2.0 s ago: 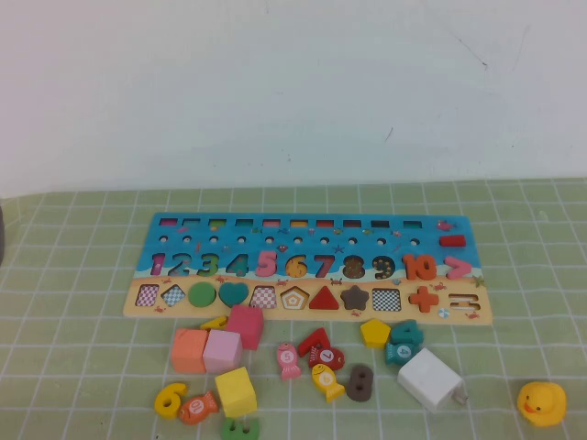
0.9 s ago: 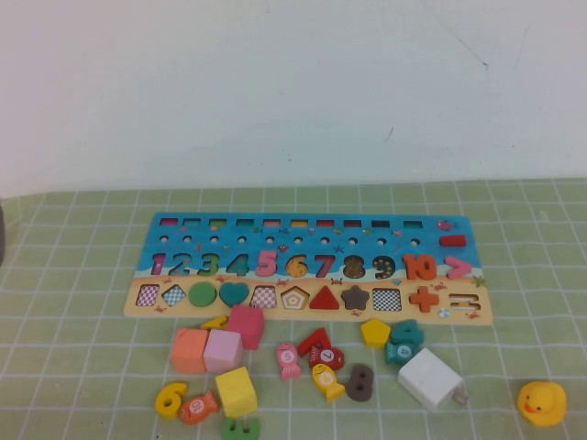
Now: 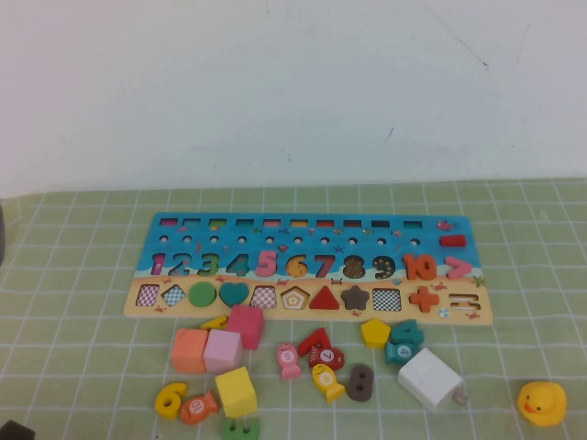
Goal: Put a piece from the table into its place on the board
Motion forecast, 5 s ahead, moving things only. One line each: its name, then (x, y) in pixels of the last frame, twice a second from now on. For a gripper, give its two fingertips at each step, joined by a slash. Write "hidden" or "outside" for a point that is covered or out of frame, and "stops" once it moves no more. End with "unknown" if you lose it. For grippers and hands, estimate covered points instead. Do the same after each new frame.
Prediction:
yellow number 6 piece: (170, 401) (170, 401) (170, 401) (170, 401) (170, 401) (170, 401) (165, 397) (160, 394) (172, 365) (204, 296) (276, 253)
robot's left gripper: (27, 436)/(27, 436) (44, 415)/(44, 415) (68, 406)/(68, 406) (124, 420)/(124, 420) (142, 389)/(177, 407) (152, 387)/(185, 407) (132, 385)/(160, 398) (139, 389)/(164, 401) (140, 396)/(158, 404) (158, 318)/(179, 324) (284, 248)/(304, 252)

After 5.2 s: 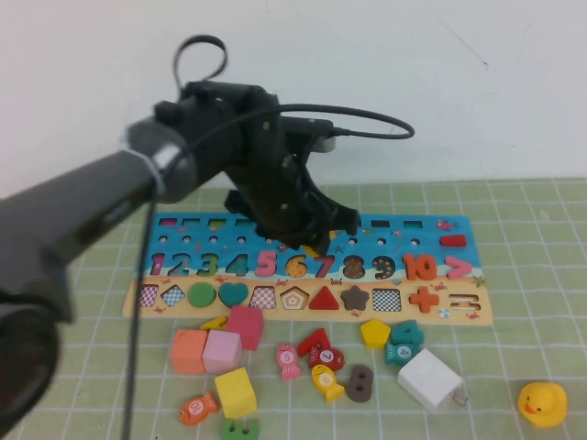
yellow number 6 piece: (316, 243) (304, 254) (291, 265) stops
robot's left gripper: (303, 246)/(322, 249) (299, 252)/(317, 253) (280, 272)/(299, 273) (278, 274)/(297, 274) (279, 275)/(297, 273) (279, 275)/(297, 273) (275, 262)/(303, 259) (319, 247)/(321, 247) (321, 255)/(321, 255) (313, 254)/(313, 254) (307, 254)/(307, 254)

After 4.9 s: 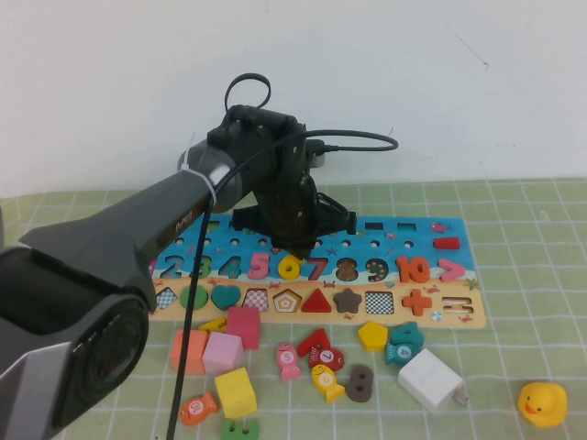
robot's left gripper: (307, 254)/(307, 254) (311, 257)/(311, 257) (311, 263)/(311, 263) (302, 259)/(302, 259) (312, 222)/(312, 222) (323, 139)/(323, 139) (303, 175)/(303, 175) (151, 298)/(151, 298) (73, 424)/(73, 424) (48, 393)/(48, 393) outside

